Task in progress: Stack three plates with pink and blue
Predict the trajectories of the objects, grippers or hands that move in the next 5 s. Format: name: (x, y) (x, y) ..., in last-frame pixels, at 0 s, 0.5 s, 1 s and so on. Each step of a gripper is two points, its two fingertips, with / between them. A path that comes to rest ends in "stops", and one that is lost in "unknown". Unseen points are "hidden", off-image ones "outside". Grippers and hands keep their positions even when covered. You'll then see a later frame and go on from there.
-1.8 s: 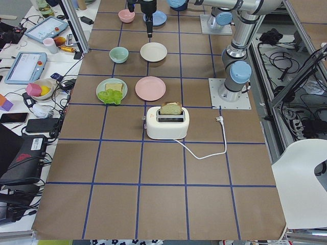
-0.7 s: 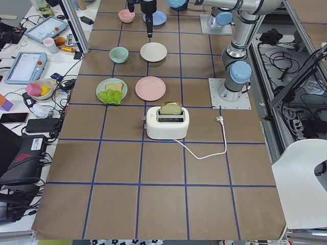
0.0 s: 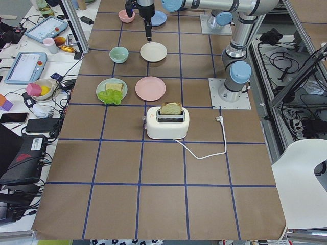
pink plate: (150, 88) (150, 88) (150, 88) (150, 88) (150, 88) (151, 81) (151, 68) (152, 55) (154, 46) (154, 49) (153, 51)
right gripper: (149, 41)/(149, 39) (151, 60)/(151, 58) (152, 70)/(152, 67) (152, 74)/(152, 72) (152, 78)/(152, 76) (152, 72)/(152, 70) (153, 59)/(153, 57) (153, 45)/(153, 44) (154, 37)/(154, 35) (153, 38)/(153, 37) (152, 40)/(152, 38)

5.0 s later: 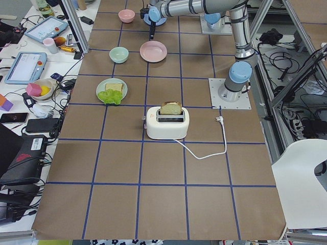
blue plate: (155, 18) (155, 18) (155, 18) (154, 18) (152, 19) (150, 28) (148, 36) (150, 42) (151, 48) (152, 50) (153, 51)
right gripper: (152, 40)/(152, 38) (155, 37)/(155, 35) (158, 34)/(158, 32) (160, 35)/(160, 33) (162, 39)/(162, 37) stops
left gripper: outside outside (154, 12)/(154, 10) (153, 11)/(153, 9) (152, 11)/(152, 9) (151, 19)/(151, 17) (150, 28)/(150, 25) (151, 32)/(151, 30) (151, 36)/(151, 34) (151, 24)/(151, 22) (150, 13)/(150, 11)

